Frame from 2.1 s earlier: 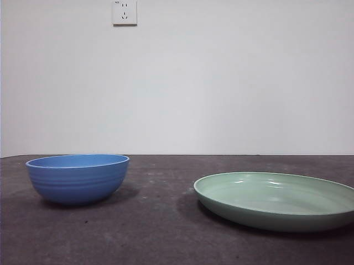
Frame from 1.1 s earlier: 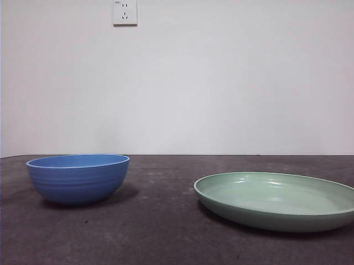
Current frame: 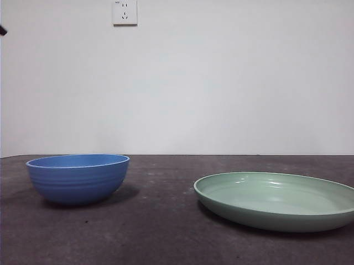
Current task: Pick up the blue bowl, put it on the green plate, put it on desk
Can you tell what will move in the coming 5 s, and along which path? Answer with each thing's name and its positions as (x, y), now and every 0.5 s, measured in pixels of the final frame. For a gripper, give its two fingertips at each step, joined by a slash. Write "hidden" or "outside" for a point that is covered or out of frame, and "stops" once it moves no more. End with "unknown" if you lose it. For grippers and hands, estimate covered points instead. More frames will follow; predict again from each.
blue bowl: (78, 179) (78, 179) (78, 179) (78, 179) (83, 171) (131, 136) (232, 127) (271, 178) (274, 183) stops
left gripper: (0, 56)/(6, 34) (0, 56)/(7, 33) (0, 91)/(50, 72) (13, 154)/(55, 141) (38, 175)/(59, 169) (94, 136)/(99, 134) (189, 128)/(194, 126) (221, 171)/(228, 169) (197, 129)/(237, 114) outside outside

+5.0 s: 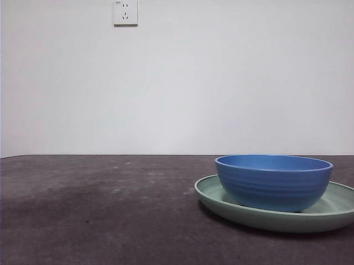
blue bowl: (274, 183) (274, 183) (274, 183) (272, 182) (256, 177) (187, 164) (153, 177) (157, 181) stops
green plate: (278, 202) (278, 202) (278, 202) (277, 201) (263, 197) (194, 184) (158, 195) (160, 199) stops
right gripper: outside outside (340, 171)/(353, 185) (328, 193)/(349, 201) (317, 188)/(325, 191) (251, 170)/(257, 172) (219, 185)/(231, 189) (230, 161)/(273, 180) (288, 33)/(348, 66) outside outside

